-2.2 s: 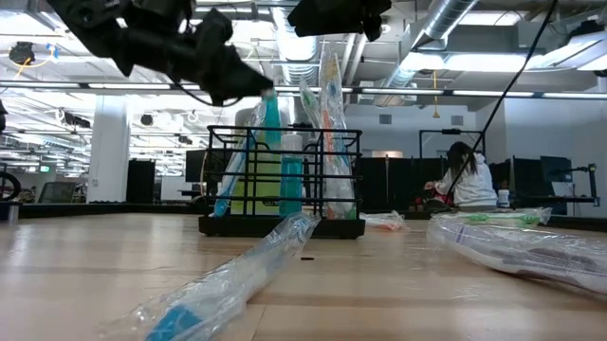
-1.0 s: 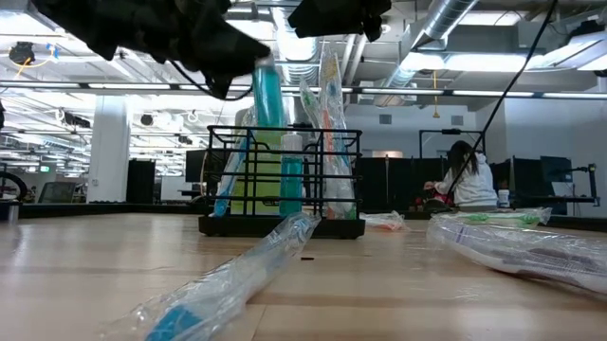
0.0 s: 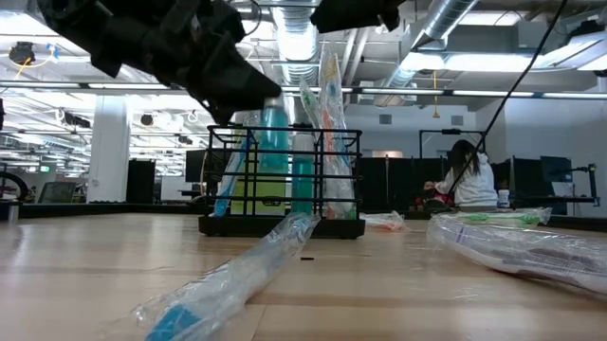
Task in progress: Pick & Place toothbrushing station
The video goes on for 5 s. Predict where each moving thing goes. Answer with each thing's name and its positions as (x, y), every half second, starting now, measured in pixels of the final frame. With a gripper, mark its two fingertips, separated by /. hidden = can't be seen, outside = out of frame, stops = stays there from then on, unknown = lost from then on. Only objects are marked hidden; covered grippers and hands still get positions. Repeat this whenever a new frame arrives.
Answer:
small blue mouthwash bottle: (273, 132) (276, 146) (278, 161) (271, 176) (277, 178) stops
robot's left gripper: (281, 102)/(280, 94) (294, 121)/(294, 113) (289, 126)/(288, 116) (289, 125)/(287, 114) (288, 93)/(286, 78) (284, 59)/(281, 42) stops
robot's right gripper: (313, 23)/(319, 30) (330, 44)/(336, 48) (360, 84)/(366, 84) (381, 106)/(387, 105) (388, 147)/(394, 146) (371, 175)/(376, 178) (364, 189)/(370, 192) (352, 208)/(359, 210) (354, 208)/(361, 210) (353, 217)/(367, 219) (353, 221)/(359, 222)

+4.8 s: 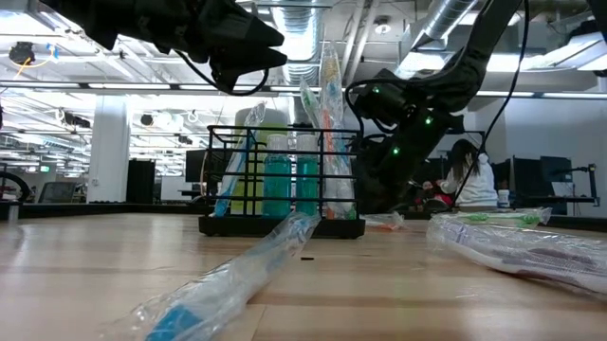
wrapped orange toothbrush: (368, 220) (378, 218) (374, 194) (369, 130) (362, 55) (369, 15) (358, 1) (337, 2) (330, 2) (326, 4) (312, 7)
robot's left gripper: (285, 59)/(283, 41) (285, 58)/(283, 41) (285, 58)/(283, 41) (287, 57)/(285, 39) (296, 15)/outside outside outside outside outside outside outside
robot's right gripper: (350, 222)/(360, 223) (354, 220)/(355, 220) (351, 191)/(351, 191) (353, 126)/(353, 126) (348, 42)/(348, 42) outside outside outside outside outside outside

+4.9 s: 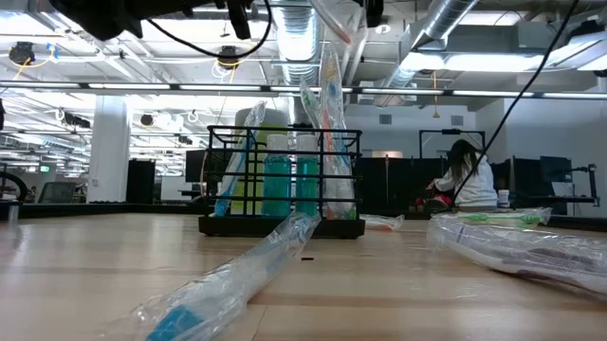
wrapped orange toothbrush: (322, 8) (272, 6) (247, 33) (241, 66) (235, 99) (233, 118) (231, 132) (230, 147) stops
robot's left gripper: outside outside outside (242, 27)/(242, 26) (246, 56)/(246, 55) (255, 86)/(255, 85) (258, 101)/(259, 96) (255, 107)/(258, 96) (253, 83)/(258, 67) (251, 71)/(254, 55) (251, 70)/(255, 54)
robot's right gripper: outside outside outside outside outside outside (311, 19)/(311, 19) (333, 45)/(333, 45) (360, 91)/(360, 91) (405, 131)/(406, 132) (446, 116)/(446, 123)

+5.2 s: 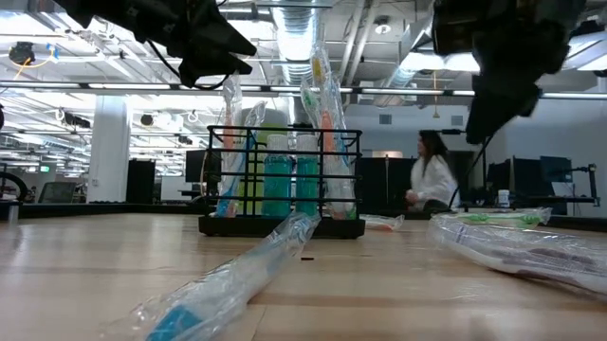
wrapped purple toothbrush: (533, 250) (533, 250) (533, 250) (530, 251) (526, 251) (516, 209) (472, 152) (402, 68) (361, 40) (353, 70) (350, 97)
robot's left gripper: (251, 70)/(255, 53) (253, 67)/(256, 50) (253, 66)/(257, 49) (253, 66)/(257, 48) (254, 64)/(257, 47) (254, 64)/(258, 47) (254, 63)/(258, 46) (255, 61)/(259, 43) (256, 59)/(259, 41) stops
robot's right gripper: (470, 135)/(471, 143) (487, 193)/(488, 201) (496, 220)/(497, 229) (492, 223)/(495, 238) (488, 251)/(490, 258) (455, 210)/(455, 210) (429, 95)/(429, 95) (397, 21)/(397, 21) (367, 5)/(367, 5) (355, 17)/(355, 17) (347, 35)/(347, 35)

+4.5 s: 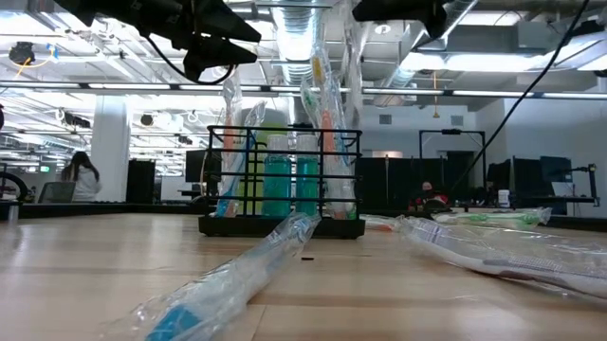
wrapped purple toothbrush: (353, 70) (350, 97) (346, 124) (340, 137) stops
robot's left gripper: (256, 58)/(260, 39) (257, 57)/(260, 39) (257, 57)/(260, 38) (257, 55)/(261, 37) (257, 55)/(261, 38) (257, 55)/(261, 38) (257, 55)/(261, 37) (258, 54)/(261, 36) (259, 48)/(263, 29) stops
robot's right gripper: (355, 17)/(355, 17) (347, 35)/(347, 35) (355, 63)/(355, 63) (334, 99)/(334, 100) (342, 73)/(342, 74) (356, 92)/(361, 100) (385, 88)/(388, 92) (384, 152)/(390, 153) (379, 193)/(391, 191) (379, 212)/(390, 209) (371, 210)/(383, 208)

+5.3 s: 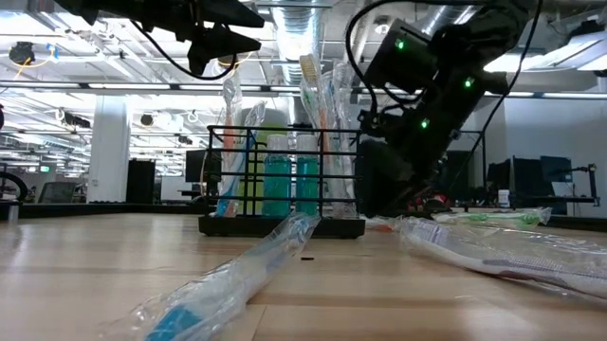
wrapped orange toothbrush: (376, 223) (372, 221) (373, 199) (370, 142) (346, 49) hidden hidden (318, 0) (303, 1) (279, 2) (256, 27)
robot's left gripper: (260, 45)/(263, 25) (261, 44)/(264, 24) (261, 42)/(264, 22) (263, 34)/(266, 13) (268, 7)/outside outside outside outside outside outside outside
robot's right gripper: (368, 217)/(380, 215) (373, 226)/(374, 226) (384, 200)/(384, 200) (383, 146)/(383, 146) (375, 63)/(375, 63) outside outside outside (342, 6)/(342, 6) (344, 13)/(347, 18) (346, 17)/(349, 22)

